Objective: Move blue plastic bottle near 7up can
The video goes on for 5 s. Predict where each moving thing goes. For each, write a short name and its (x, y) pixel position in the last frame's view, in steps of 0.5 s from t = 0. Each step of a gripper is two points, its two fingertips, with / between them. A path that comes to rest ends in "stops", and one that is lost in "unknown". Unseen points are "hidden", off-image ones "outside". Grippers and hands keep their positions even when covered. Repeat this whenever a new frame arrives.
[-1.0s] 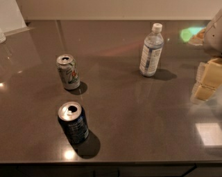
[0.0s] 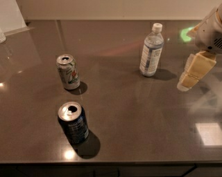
clear plastic bottle with blue label: (152, 52) (152, 52) (152, 52) (152, 52) (152, 52) (152, 52) (151, 52) (148, 50) (137, 46) (120, 48) (102, 53)
robot gripper with tan fingers: (181, 88)/(188, 35) (176, 81)/(187, 31) (168, 72)/(182, 28) (159, 63)/(176, 26) (150, 53)/(170, 24) (149, 52)/(164, 28) (147, 52)/(157, 35) (143, 50)/(149, 39) (133, 47)/(139, 35) (116, 49)/(123, 36) (98, 55)/(104, 41)

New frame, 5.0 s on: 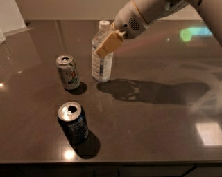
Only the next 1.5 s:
clear plastic bottle with blue label: (102, 53) (88, 61) (85, 64) (85, 64)
robot gripper with tan fingers: (98, 55)/(104, 41) (83, 64)/(90, 49) (79, 67)/(86, 52) (80, 74)/(87, 43)

